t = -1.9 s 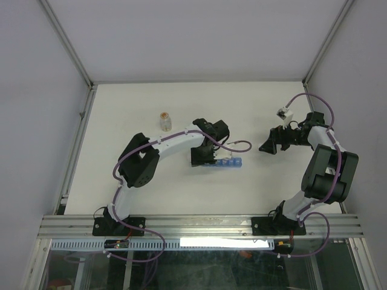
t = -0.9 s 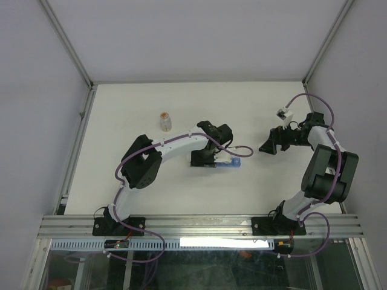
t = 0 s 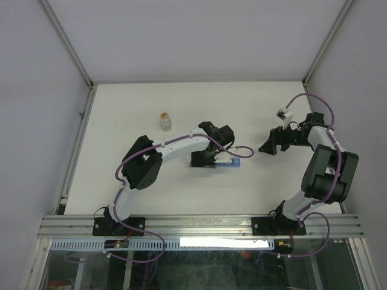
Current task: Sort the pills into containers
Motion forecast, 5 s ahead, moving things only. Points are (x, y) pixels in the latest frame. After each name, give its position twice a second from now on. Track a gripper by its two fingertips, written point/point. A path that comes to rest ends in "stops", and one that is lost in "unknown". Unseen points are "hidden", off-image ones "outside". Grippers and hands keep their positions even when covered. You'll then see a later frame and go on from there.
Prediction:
white pill bottle: (195, 159) (195, 158) hidden hidden (197, 161) (192, 167) (191, 171) (189, 172) (188, 173) (190, 171) (196, 166)
white bottle cap: hidden hidden hidden hidden (264, 147) (264, 147) (264, 147) (263, 147) (261, 146) (249, 145) (224, 148)
robot's left gripper: (191, 156)/(191, 167) (191, 155)/(191, 166) (192, 155)/(192, 166) (190, 154)/(193, 165) (200, 161)/(205, 171) (201, 163)/(204, 175) (201, 167)/(202, 179) (198, 168)/(200, 180) (196, 169)/(198, 181) (198, 170)/(199, 182) (204, 163)/(205, 174)
robot's right gripper: (259, 149)/(269, 142) (259, 149)/(269, 142) (259, 150)/(269, 143) (259, 150)/(268, 141) (262, 141)/(266, 125) (262, 153)/(263, 134) (264, 157)/(262, 141) (262, 154)/(261, 141) (262, 151)/(261, 143) (250, 148)/(250, 141) (222, 153)/(220, 144)

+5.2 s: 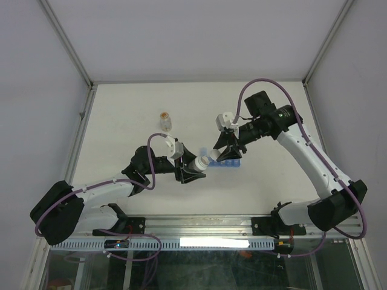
white bottle cap: (215, 155) (208, 159) (206, 161) (204, 163) (203, 163) (203, 160) (204, 158) (204, 156) (207, 158) stops
robot's left gripper: (205, 163)/(206, 174) (206, 164)/(206, 175) (206, 165)/(207, 176) (206, 167)/(206, 178) (206, 167)/(206, 178) (206, 163)/(208, 174) (206, 157)/(210, 167) (205, 155)/(209, 165) (209, 160)/(212, 171) (212, 166)/(212, 175) (209, 168)/(209, 178)
robot's right gripper: (217, 159)/(214, 150) (210, 164)/(207, 155) (208, 165)/(205, 156) (207, 167)/(204, 159) (207, 167)/(203, 159) (206, 164)/(205, 156) (205, 158)/(206, 152) (206, 155)/(208, 149) (210, 161)/(210, 153) (214, 163)/(211, 155) (210, 166)/(207, 158)

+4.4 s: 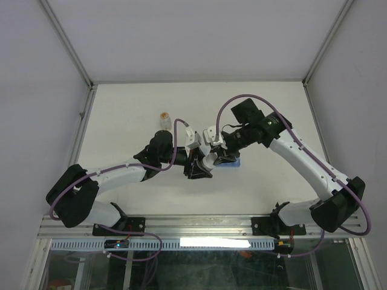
white pill bottle: (204, 164) (202, 163) (200, 162) (198, 158) (197, 157) (198, 163) (200, 167) (200, 167) (198, 166) (196, 165) (197, 163)
white bottle cap: (210, 159) (208, 158) (205, 157) (203, 153) (204, 150) (205, 158) (207, 163) (207, 163) (205, 161) (203, 159) (202, 157)
robot's left gripper: (212, 165)/(212, 174) (210, 168)/(210, 177) (206, 161)/(208, 170) (206, 156)/(209, 166) (206, 152)/(209, 162) (208, 164)/(208, 175) (209, 168)/(208, 178) (209, 168)/(208, 179) (208, 168)/(207, 178) (206, 163)/(207, 174) (204, 160)/(207, 170)
robot's right gripper: (213, 163)/(210, 154) (211, 166)/(208, 158) (206, 160)/(207, 153) (205, 158)/(207, 149) (209, 159)/(212, 143) (224, 162)/(215, 138) (213, 170)/(203, 154) (210, 168)/(204, 156) (208, 167)/(204, 158) (205, 163)/(202, 154) (204, 160)/(204, 153)

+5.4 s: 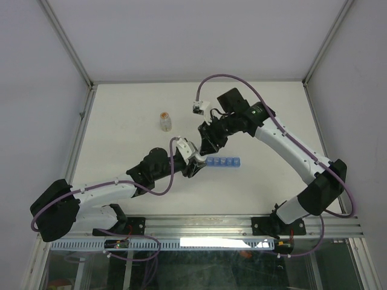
white bottle cap: (201, 156) (202, 149) (203, 147) (206, 154) (207, 157) (207, 159) (207, 160) (203, 159) (200, 154) (201, 157) (203, 161)
robot's left gripper: (201, 153)/(206, 163) (202, 146)/(209, 155) (205, 147)/(211, 158) (208, 157)/(211, 169) (209, 159)/(211, 171) (209, 160)/(211, 172) (209, 163)/(210, 175) (205, 161)/(208, 172) (197, 151)/(203, 160) (195, 149)/(201, 158) (206, 167)/(208, 178)
robot's right gripper: (201, 153)/(204, 148) (196, 151)/(204, 141) (210, 147)/(213, 127) (218, 164)/(208, 141) (212, 165)/(204, 150) (209, 163)/(204, 153) (209, 165)/(204, 156) (204, 163)/(202, 154) (197, 154)/(201, 146) (207, 154)/(212, 137) (215, 169)/(206, 147)

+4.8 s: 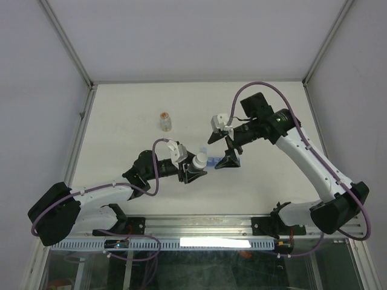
white pill bottle: (195, 166) (200, 172) (200, 172) (197, 166) (197, 162) (199, 169) (202, 172) (202, 173) (202, 173) (200, 170) (195, 163)
white bottle cap: (201, 159) (207, 166) (206, 167) (203, 160) (202, 155) (205, 163) (209, 167) (209, 168) (209, 169) (206, 165) (199, 157)
robot's left gripper: (203, 160)/(207, 171) (209, 170)/(210, 180) (209, 171)/(210, 182) (203, 160)/(208, 170) (202, 153)/(208, 162) (210, 168)/(210, 179) (214, 173)/(213, 184) (214, 174)/(212, 185) (214, 174)/(212, 185) (210, 168)/(211, 179) (197, 155)/(204, 163)
robot's right gripper: (215, 167)/(208, 143) (211, 174)/(202, 157) (209, 171)/(204, 162) (202, 161)/(203, 153) (204, 155)/(210, 140) (221, 169)/(213, 144) (213, 175)/(204, 158) (211, 174)/(205, 162) (210, 174)/(206, 165) (207, 170)/(204, 161) (196, 158)/(200, 148)

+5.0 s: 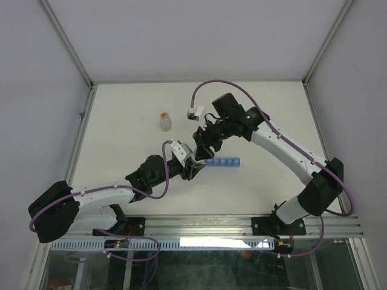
white pill bottle: (195, 163) (192, 168) (197, 172) (199, 174) (199, 174) (200, 167) (199, 170) (199, 174) (200, 175) (199, 174) (198, 170)
white bottle cap: (199, 157) (196, 161) (203, 168) (206, 170) (206, 170) (204, 162) (204, 165) (205, 169) (206, 170) (206, 169) (204, 164)
robot's left gripper: (197, 155)/(204, 164) (195, 160)/(200, 170) (207, 172)/(207, 183) (210, 175)/(209, 185) (210, 175)/(209, 185) (205, 163)/(210, 172) (202, 157)/(208, 167) (209, 173)/(209, 184) (210, 175)/(209, 186) (210, 174)/(210, 185) (206, 164)/(209, 174)
robot's right gripper: (196, 158)/(200, 149) (210, 158)/(209, 136) (216, 175)/(205, 155) (211, 176)/(203, 163) (208, 174)/(203, 165) (204, 163)/(204, 156) (208, 153)/(211, 135) (216, 173)/(206, 152) (211, 178)/(203, 164) (208, 175)/(203, 166) (203, 167)/(201, 158)

